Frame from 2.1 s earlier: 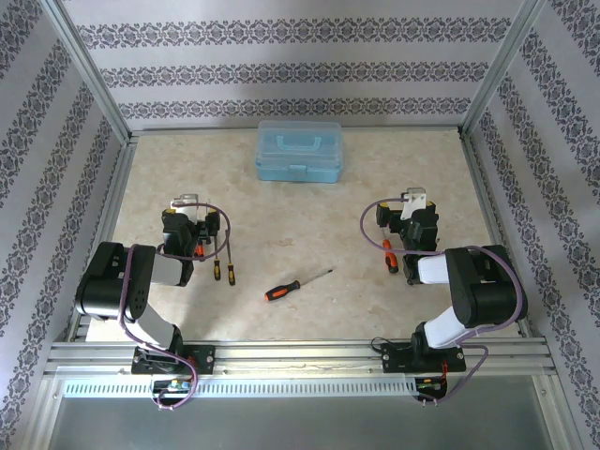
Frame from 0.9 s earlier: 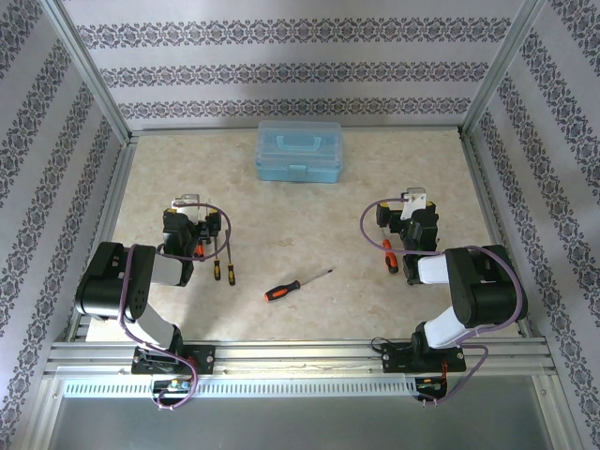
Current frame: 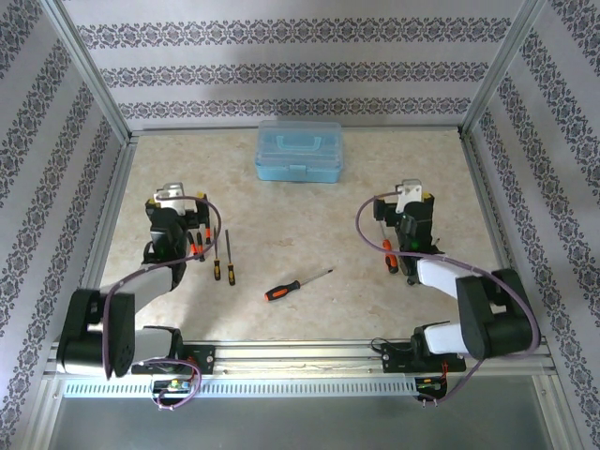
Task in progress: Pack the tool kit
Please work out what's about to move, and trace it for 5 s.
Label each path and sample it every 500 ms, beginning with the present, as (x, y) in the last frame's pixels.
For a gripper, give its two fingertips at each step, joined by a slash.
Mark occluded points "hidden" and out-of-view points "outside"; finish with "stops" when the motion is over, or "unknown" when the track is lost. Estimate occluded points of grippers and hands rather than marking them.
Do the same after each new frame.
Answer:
blue plastic toolbox with clear lid: (299, 153) (299, 153) (299, 153) (299, 153) (299, 153) (299, 153) (299, 153) (300, 155) (308, 158) (318, 159) (317, 159)
robot's left gripper: (162, 197)/(197, 195) (139, 207)/(163, 187) (168, 161)/(194, 143) (219, 176)/(249, 167) (223, 177)/(254, 169) (230, 185)/(260, 178) stops
robot's right gripper: (383, 195)/(417, 194) (394, 185)/(414, 202) (374, 187)/(393, 205) (353, 167)/(373, 189) (352, 161)/(371, 179) (329, 149)/(351, 168) (318, 146)/(340, 165) (318, 149)/(338, 166) (339, 150)/(362, 163) (328, 155)/(354, 168) (325, 156)/(346, 171)

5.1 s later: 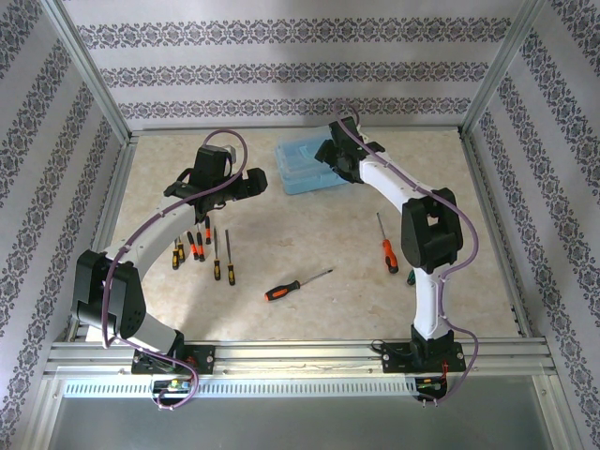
blue plastic toolbox with clear lid: (317, 159) (312, 169) (313, 178) (313, 179) (315, 189) (314, 198) (309, 205) (307, 207) stops
robot's left gripper: (232, 188)/(261, 181) (232, 189)/(262, 182) (234, 190)/(263, 183) (234, 190)/(263, 183) (238, 191)/(267, 185) (253, 193)/(283, 192) (256, 187)/(285, 186) (280, 199)/(311, 206) (281, 199)/(304, 205) (281, 196)/(303, 203) (280, 194)/(300, 203)
robot's right gripper: (325, 157)/(345, 170) (321, 166)/(343, 172) (333, 172)/(358, 177) (326, 170)/(349, 181) (328, 177)/(347, 184) (313, 194)/(332, 193) (332, 176)/(353, 181) (351, 213)/(368, 223) (348, 212)/(361, 222) (335, 205)/(342, 216) (334, 199)/(337, 211)

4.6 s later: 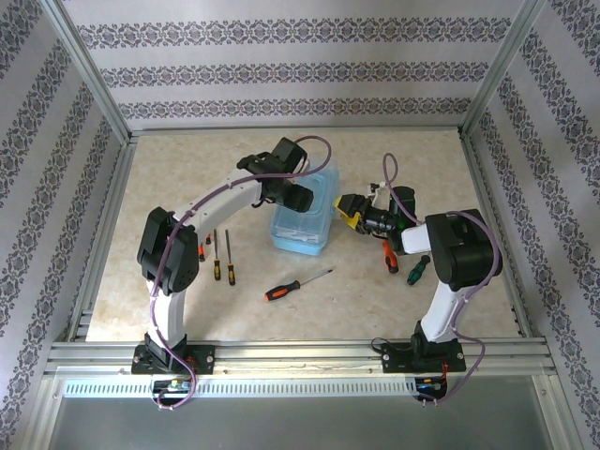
blue plastic toolbox with clear lid: (305, 207) (303, 207) (302, 206) (302, 204) (301, 203) (301, 201) (305, 198) (308, 198) (309, 198) (316, 196) (321, 194)
robot's left gripper: (282, 195)/(302, 203) (279, 194)/(299, 203) (279, 193)/(298, 201) (278, 191)/(298, 200) (277, 191)/(297, 199) (277, 190)/(296, 197) (280, 187)/(299, 195) (283, 186)/(302, 194) (285, 186)/(304, 192) (289, 190)/(308, 191) (291, 189)/(306, 186)
robot's right gripper: (335, 203)/(341, 214) (334, 198)/(336, 210) (329, 201)/(331, 213) (327, 200)/(329, 214) (325, 197)/(326, 211) (324, 194)/(325, 209) (330, 190)/(331, 205) (352, 173)/(350, 184) (354, 183)/(353, 194) (353, 179)/(353, 190) (353, 178)/(359, 188)

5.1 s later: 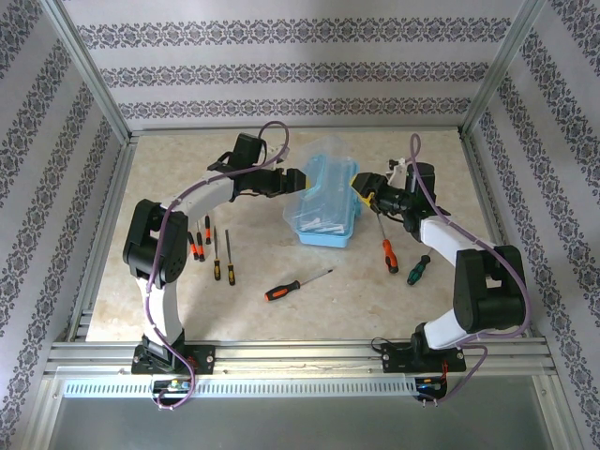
blue plastic toolbox with clear lid: (322, 194) (324, 194) (323, 193) (321, 193) (319, 192) (318, 192) (316, 191) (311, 193) (307, 195) (313, 196) (313, 196)
robot's left gripper: (292, 190)/(307, 186) (292, 192)/(304, 186) (291, 193)/(302, 187) (288, 193)/(303, 185) (253, 185)/(276, 174) (219, 214)/(246, 202) (221, 216)/(249, 205) (224, 215)/(251, 205) (225, 220)/(252, 209) (226, 215)/(253, 205) (223, 208)/(251, 200)
robot's right gripper: (350, 181)/(357, 191) (344, 182)/(351, 191) (335, 175)/(340, 183) (330, 175)/(334, 182) (327, 169)/(330, 176) (307, 164)/(311, 170) (289, 163)/(293, 169) (276, 164)/(282, 170) (269, 172)/(279, 179) (321, 152)/(333, 157) (357, 192)/(369, 197)

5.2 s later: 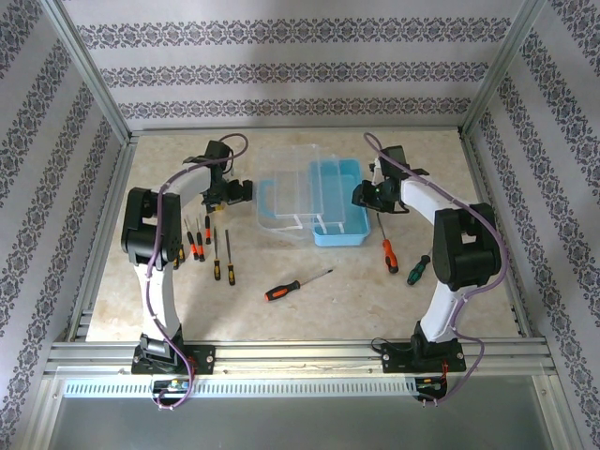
blue plastic toolbox with clear lid: (312, 196) (304, 194) (303, 196) (298, 193) stops
large orange-handled screwdriver: (387, 247) (387, 247) (387, 247) (387, 247) (387, 247) (387, 247) (384, 248) (380, 248) (377, 248) (373, 247) (375, 241)
robot's left gripper: (222, 208)/(250, 200) (214, 195)/(243, 188) (207, 196)/(236, 191) (190, 179)/(222, 173) (202, 175)/(236, 169) (257, 192)/(278, 184) (275, 189)/(292, 180) stops
robot's right gripper: (355, 201)/(366, 204) (353, 206)/(360, 209) (354, 205)/(360, 208) (345, 194)/(355, 198) (367, 183)/(386, 189) (385, 227)/(397, 230) (381, 245)/(395, 249) (376, 246)/(388, 249) (370, 250)/(382, 253) (367, 253)/(375, 254) (370, 247)/(376, 248)

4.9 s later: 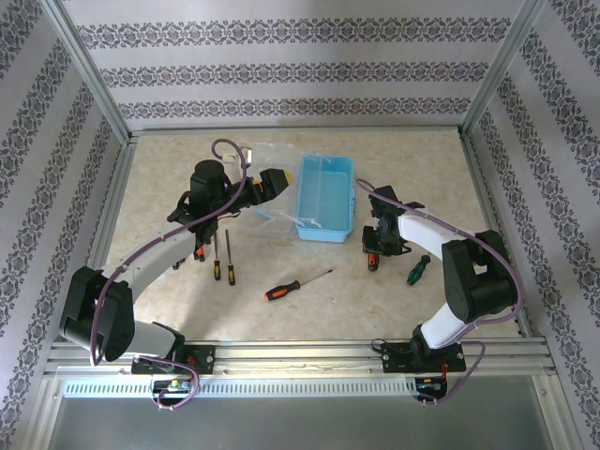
large orange-handled screwdriver: (374, 244) (377, 232) (357, 203) (340, 183) (333, 192) (331, 194) (330, 193) (317, 196) stops
robot's left gripper: (274, 184)/(290, 178) (271, 185)/(288, 178) (255, 178)/(271, 167) (245, 175)/(261, 162) stops
robot's right gripper: (369, 250)/(376, 251) (371, 237)/(377, 238) (355, 207)/(360, 208) (334, 187)/(339, 188) (327, 199)/(331, 200) (323, 200)/(329, 201) (322, 200)/(330, 203) (322, 195)/(332, 198) (328, 188)/(338, 191) (348, 204)/(360, 207) (377, 224)/(391, 228)

